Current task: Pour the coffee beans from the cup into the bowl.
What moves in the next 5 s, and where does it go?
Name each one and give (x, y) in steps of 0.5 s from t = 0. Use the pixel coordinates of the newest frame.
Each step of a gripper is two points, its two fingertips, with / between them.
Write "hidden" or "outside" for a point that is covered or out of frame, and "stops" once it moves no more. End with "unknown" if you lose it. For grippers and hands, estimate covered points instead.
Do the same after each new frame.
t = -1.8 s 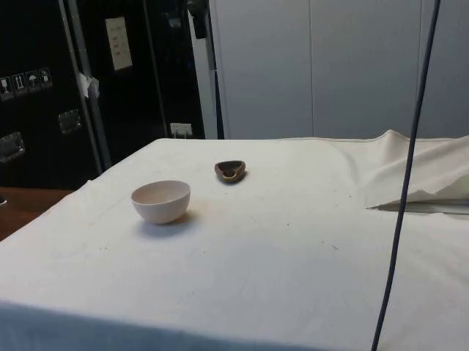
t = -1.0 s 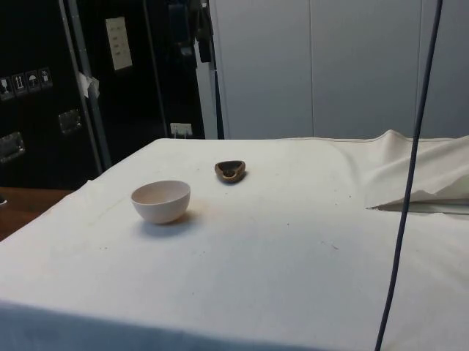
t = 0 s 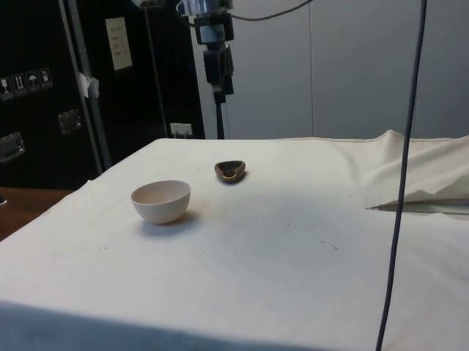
small brown cup: (230, 171) (230, 171) (230, 171) (230, 171) (230, 171) (230, 171) (230, 171) (230, 171) (230, 171) (227, 165) (224, 157)
black robot gripper: (229, 94)/(221, 102) (235, 107)/(229, 116) (236, 122)/(229, 133) (236, 135)/(229, 147) (235, 146)/(228, 158) (235, 151)/(230, 163) (236, 156)/(231, 167) (234, 159)/(231, 167) (233, 162)/(232, 168) (231, 157)/(229, 162) (227, 149)/(226, 155)

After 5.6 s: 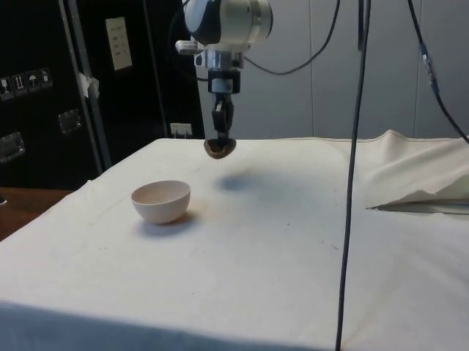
small brown cup: (220, 148) (213, 138) (207, 129) (203, 127) (199, 127) (193, 128) (187, 129) (181, 132) (176, 136) (171, 141) (171, 141)
black robot gripper: (224, 140)/(222, 146) (218, 130)/(216, 135) (213, 121)/(211, 126) (208, 118)/(206, 124) (204, 119)/(202, 125) (199, 119)/(196, 126) (194, 120)/(191, 126) (188, 122)/(185, 128) (183, 125)/(180, 132) (180, 129)/(176, 135) (178, 128)/(174, 134)

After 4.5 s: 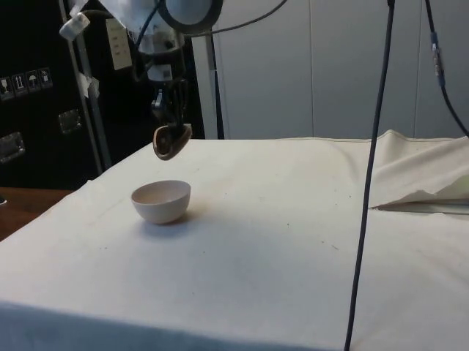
small brown cup: (171, 141) (171, 141) (170, 141) (170, 140) (167, 140) (165, 142) (163, 147) (159, 145) (157, 142) stops
black robot gripper: (180, 129)/(176, 135) (178, 128)/(174, 134) (177, 127)/(173, 133) (175, 126)/(171, 132) (173, 124)/(168, 130) (170, 126)/(166, 132) (167, 130)/(163, 136) (164, 128)/(159, 134) (161, 125)/(156, 130) (159, 124)/(154, 130) (157, 124)/(152, 129)

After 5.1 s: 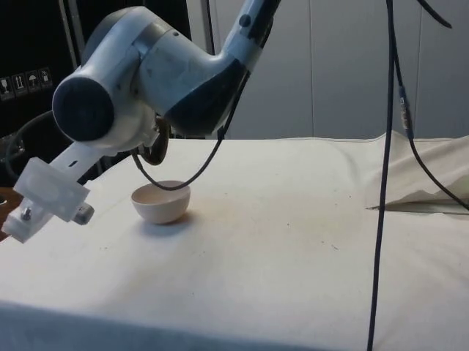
black robot gripper: (155, 123)/(151, 128) (155, 125)/(151, 130) (155, 127)/(151, 132) (154, 135)/(150, 139) (155, 138)/(152, 142) (156, 139)/(152, 143) (156, 138)/(152, 142) (156, 130)/(152, 135) (159, 119)/(155, 124) (164, 111)/(160, 116) (171, 108)/(167, 112)

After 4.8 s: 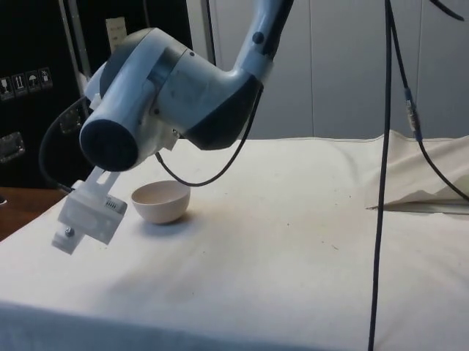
small brown cup: hidden hidden hidden (187, 113) (189, 117) (192, 122) (199, 126) (211, 132) (221, 141) (226, 148) (228, 152)
black robot gripper: (168, 108)/(164, 113) (176, 106)/(172, 111) (184, 104)/(179, 108) (189, 101)/(184, 105) (191, 103)/(187, 108) (195, 107)/(191, 112) (203, 112)/(198, 117) (215, 118)/(210, 123) (226, 126)/(221, 131) (231, 133)/(227, 138) (234, 138)/(230, 143)

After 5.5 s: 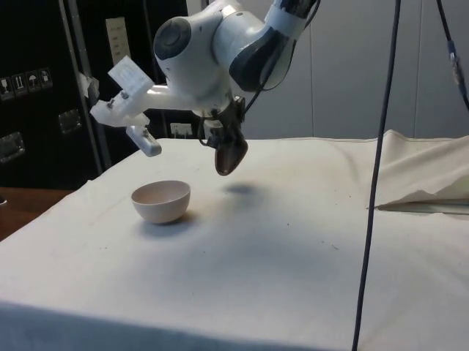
small brown cup: (230, 156) (231, 159) (230, 163) (229, 165) (229, 166) (230, 164) (232, 161) (232, 165) (232, 169) stops
black robot gripper: (237, 142)/(232, 147) (238, 146)/(233, 151) (239, 150)/(234, 155) (239, 153)/(234, 157) (240, 154)/(235, 159) (242, 153)/(237, 157) (245, 152)/(240, 156) (245, 156)/(240, 160) (246, 161)/(241, 164) stops

